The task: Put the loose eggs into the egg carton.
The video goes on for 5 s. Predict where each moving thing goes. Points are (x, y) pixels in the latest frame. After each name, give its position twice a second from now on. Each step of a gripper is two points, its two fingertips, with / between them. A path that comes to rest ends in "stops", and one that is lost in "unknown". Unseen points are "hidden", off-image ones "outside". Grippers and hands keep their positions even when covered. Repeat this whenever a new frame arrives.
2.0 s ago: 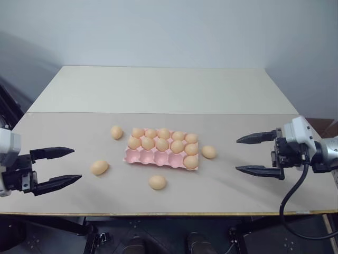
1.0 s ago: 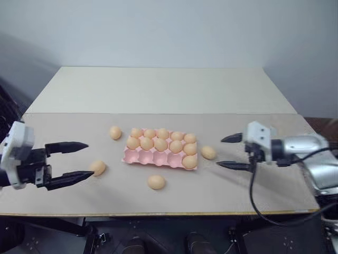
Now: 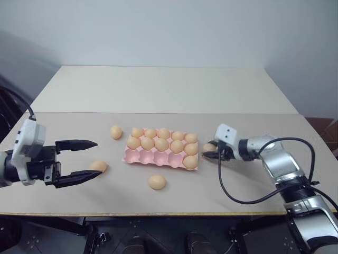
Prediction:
brown egg: (210, 149) (178, 147) (174, 159) (175, 159) hidden hidden (175, 159) hidden (175, 159) stops
brown egg: (157, 182) (157, 182) (157, 182) (157, 182) (157, 182) (157, 182) (157, 182) (151, 168) (156, 152) (158, 155) (160, 157)
left gripper: (98, 144)/(102, 172) (98, 144)/(103, 171) (98, 144)/(103, 171) (85, 152)/(90, 178) (88, 155)/(92, 182) (98, 158)/(99, 186) (97, 173)/(91, 205) (97, 170)/(92, 202) (95, 167)/(92, 197) (84, 156)/(86, 184) (72, 149)/(79, 173)
right gripper: (207, 143)/(202, 154) (174, 141)/(170, 153) (172, 139)/(166, 160) (216, 145)/(215, 170) (198, 152)/(197, 178) (155, 164)/(154, 189) (153, 170)/(153, 190) (148, 161)/(144, 175) (153, 146)/(148, 159) (178, 137)/(175, 155) (204, 133)/(201, 155)

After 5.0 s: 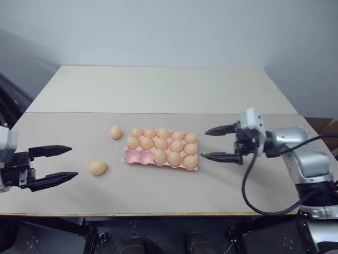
brown egg: (98, 168) (98, 168) (101, 167) (113, 155) (149, 146) (147, 153) (149, 152) stops
left gripper: (72, 149)/(79, 173) (66, 150)/(74, 171) (100, 155)/(107, 174) (115, 149)/(122, 161) (148, 136)/(154, 151) (130, 130)/(135, 152) (72, 140)/(83, 162) (74, 139)/(87, 158) (101, 121)/(118, 130) (116, 121)/(127, 124) (124, 120)/(131, 125)
right gripper: (204, 133)/(201, 155) (212, 135)/(212, 159) (211, 135)/(212, 161) (213, 135)/(213, 161) (213, 133)/(211, 159) (213, 133)/(211, 159) (215, 135)/(213, 160) (215, 138)/(214, 163) (215, 136)/(213, 161) (214, 135)/(212, 161) (213, 134)/(211, 160)

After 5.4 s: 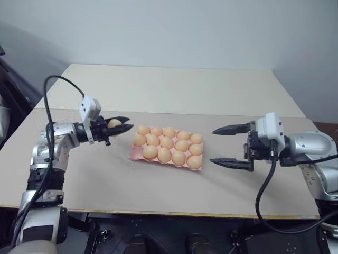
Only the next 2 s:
brown egg: (115, 126) (127, 141) (134, 153) (133, 153) (136, 152)
left gripper: (130, 119)/(134, 125) (141, 131)/(145, 141) (140, 125)/(147, 144) (108, 117)/(118, 135) (71, 138)/(83, 156)

